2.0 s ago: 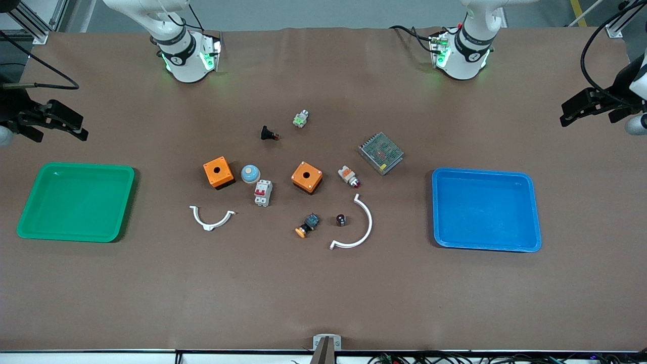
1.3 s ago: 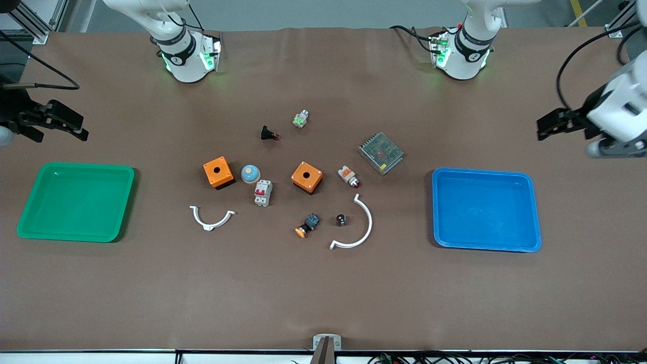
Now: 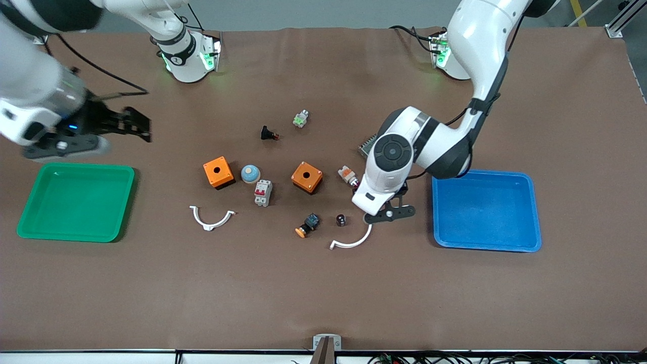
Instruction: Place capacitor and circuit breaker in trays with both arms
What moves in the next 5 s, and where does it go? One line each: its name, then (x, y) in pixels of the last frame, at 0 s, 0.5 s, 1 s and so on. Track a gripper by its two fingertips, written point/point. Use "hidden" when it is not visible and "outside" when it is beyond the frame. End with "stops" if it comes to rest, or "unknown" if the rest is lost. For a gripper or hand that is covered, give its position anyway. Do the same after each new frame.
white and red circuit breaker: (263, 193) (263, 193) (263, 193) (263, 193) (263, 193) (263, 193) (263, 193) (263, 193) (238, 190) (158, 197) (94, 206)
robot's left gripper: (365, 201)/(390, 196) (350, 196)/(375, 193) (348, 199)/(373, 195) (352, 201)/(376, 198) (355, 203)/(380, 200) (363, 206)/(388, 202) (370, 202)/(395, 199) (369, 201)/(394, 198) (351, 207)/(375, 205) (330, 213)/(351, 213) (328, 215)/(348, 215)
robot's right gripper: (108, 145)/(148, 139) (210, 171)/(242, 171) (229, 189)/(258, 190) (242, 190)/(269, 192) (246, 189)/(273, 192) (246, 191)/(272, 193) (252, 192)/(267, 193) (255, 192)/(266, 193) (234, 188)/(246, 191) (146, 199)/(160, 200) (72, 209)/(85, 209)

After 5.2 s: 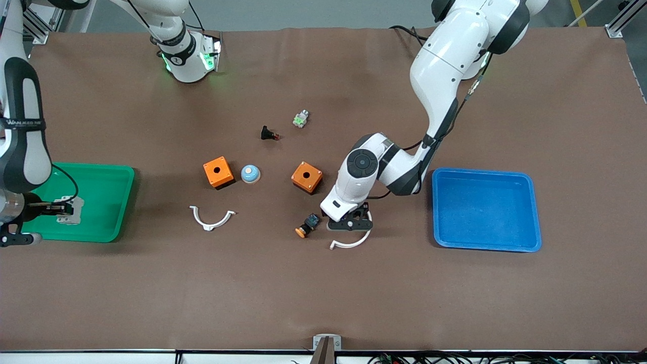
small black capacitor: hidden hidden hidden hidden hidden hidden hidden (380, 234) (420, 231) (471, 224) (495, 220)
robot's left gripper: (331, 218)/(350, 218) (333, 219)/(351, 219) (335, 221)/(352, 221) (337, 222)/(354, 222) (336, 223)/(351, 223) (334, 223)/(344, 223) (350, 231)/(361, 230) (381, 244)/(392, 243) (429, 241)/(441, 239) (480, 233)/(493, 230) (497, 225)/(508, 222)
robot's right gripper: (58, 211)/(71, 211) (50, 213)/(63, 213) (57, 215)/(69, 214) (61, 213)/(74, 213) (38, 217)/(68, 215) (17, 180)/(56, 179) (36, 145)/(78, 143) (62, 150)/(100, 150) (58, 154)/(98, 155) (49, 154)/(89, 155) (48, 154)/(88, 156)

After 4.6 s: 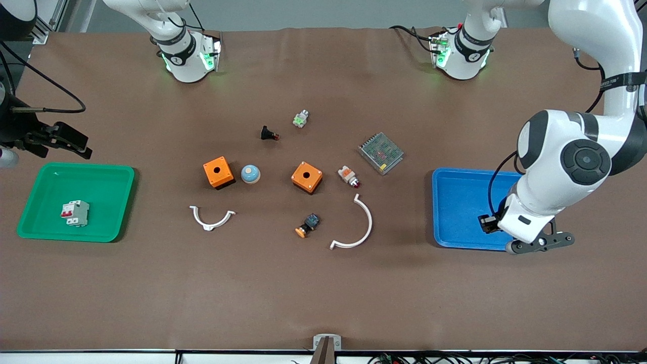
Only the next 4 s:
small black capacitor: (485, 222) (499, 218) (490, 206) stops
robot's left gripper: (488, 230)/(500, 228) (502, 225)/(513, 222) (492, 214)/(501, 211) (484, 207)/(495, 205) (500, 226)/(528, 219) (571, 214)/(608, 206) (578, 167)/(622, 160) (564, 122)/(607, 118) (560, 123)/(602, 118)

